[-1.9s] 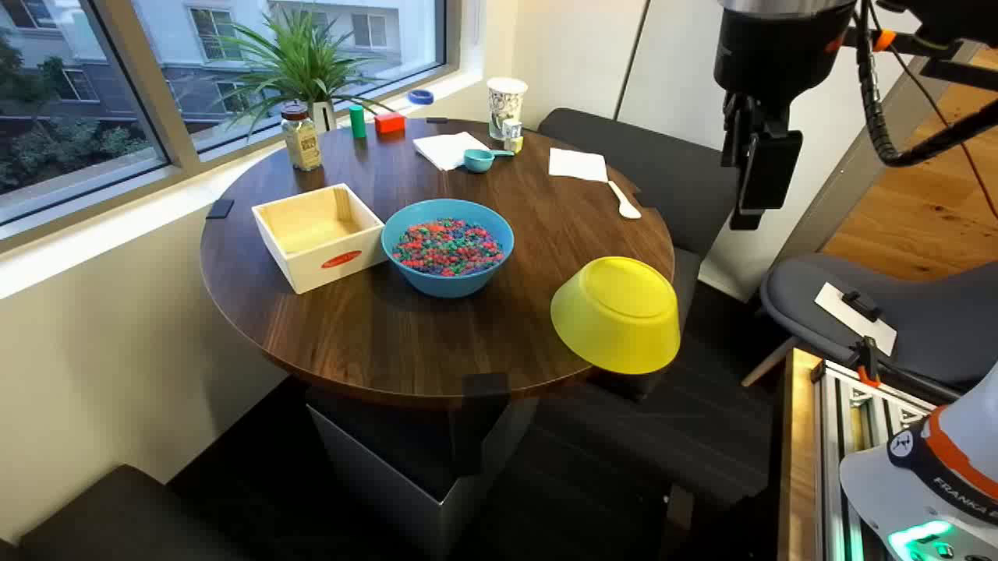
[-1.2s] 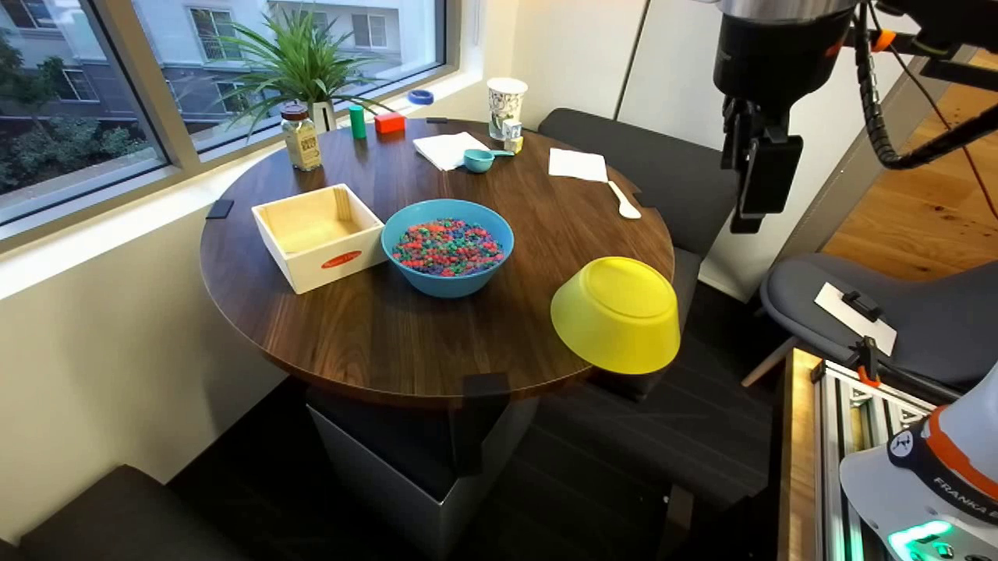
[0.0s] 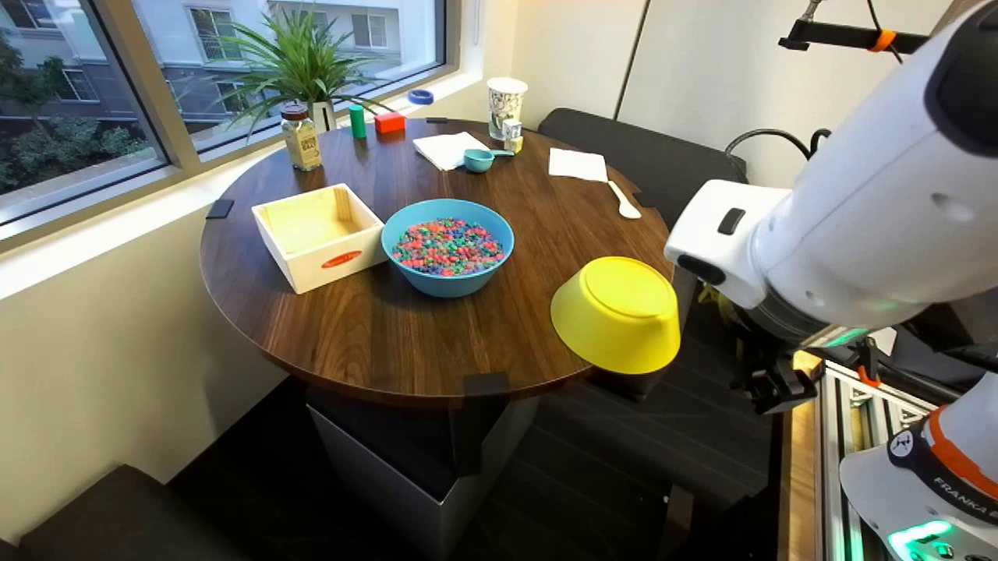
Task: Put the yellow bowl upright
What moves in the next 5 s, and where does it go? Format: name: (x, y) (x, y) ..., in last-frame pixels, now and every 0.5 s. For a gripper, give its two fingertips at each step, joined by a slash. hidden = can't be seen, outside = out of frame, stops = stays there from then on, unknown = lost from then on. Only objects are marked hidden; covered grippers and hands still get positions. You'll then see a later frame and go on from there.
gripper: (707, 299)/(736, 377) (708, 300)/(738, 377) (699, 300)/(726, 374) (696, 297)/(720, 367) (704, 299)/(724, 365) (702, 300)/(723, 365) (695, 293)/(713, 355) (690, 289)/(703, 350) (680, 289)/(688, 349) (675, 297)/(682, 356) (667, 299)/(673, 357)

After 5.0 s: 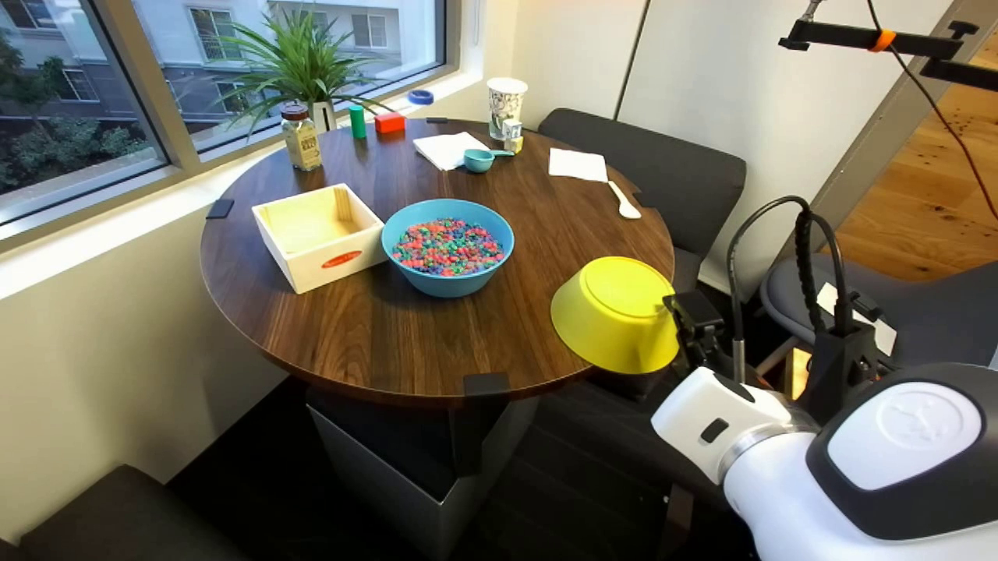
yellow bowl: (616, 315) (614, 315) (609, 314) (607, 313) (607, 313) (607, 311) (610, 301) (613, 291) (614, 273) (615, 246) (619, 231)
gripper: (667, 299)/(673, 357) (658, 304)/(663, 360) (649, 303)/(655, 357) (644, 302)/(650, 355) (635, 301)/(642, 353) (626, 303)/(633, 349) (619, 286)/(621, 316) (621, 277)/(621, 304) (625, 242)/(624, 265) (626, 204)/(624, 218) (632, 181)/(630, 191)

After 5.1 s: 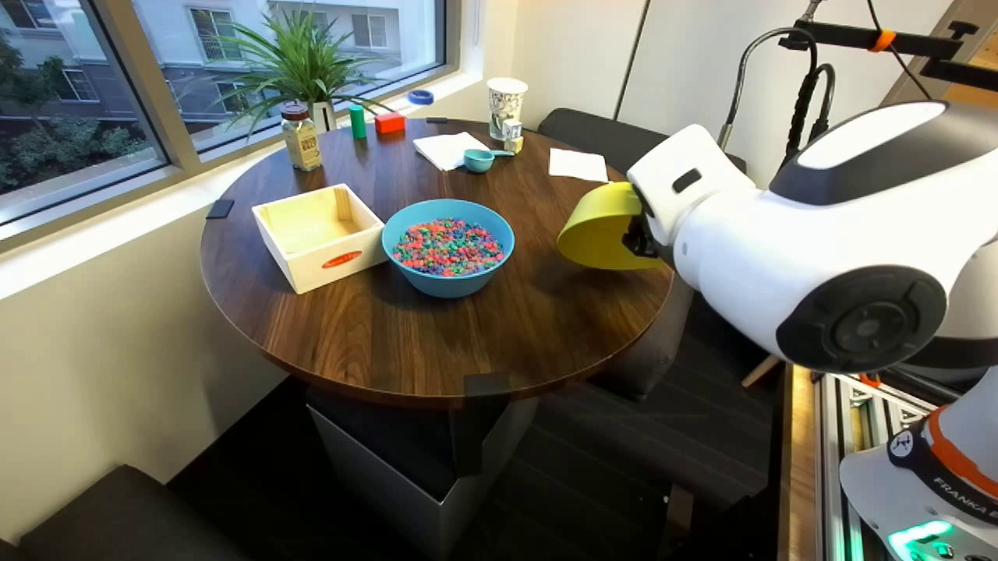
yellow bowl: (621, 228) (632, 224) (636, 226) (638, 221) (633, 210) (608, 197) (589, 201) (583, 203) (582, 207) (578, 213) (572, 220)
gripper: (634, 179)/(632, 188) (649, 175)/(646, 184) (657, 177)/(653, 186) (666, 174)/(661, 181) (672, 177)/(666, 182) (650, 185)/(643, 187) (633, 205)/(625, 205) (625, 217)/(618, 215) (622, 227)/(616, 224) (622, 232)/(615, 228) (637, 242)/(604, 226)

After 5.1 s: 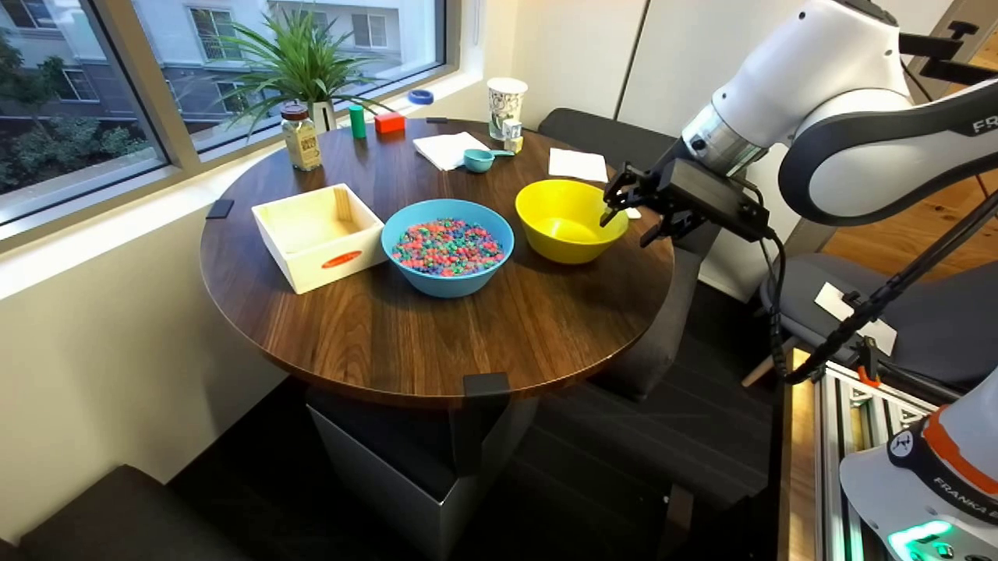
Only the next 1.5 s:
gripper: (640, 243)/(603, 224) (649, 223)/(602, 203) (673, 186)/(622, 186) (671, 147)/(621, 164)

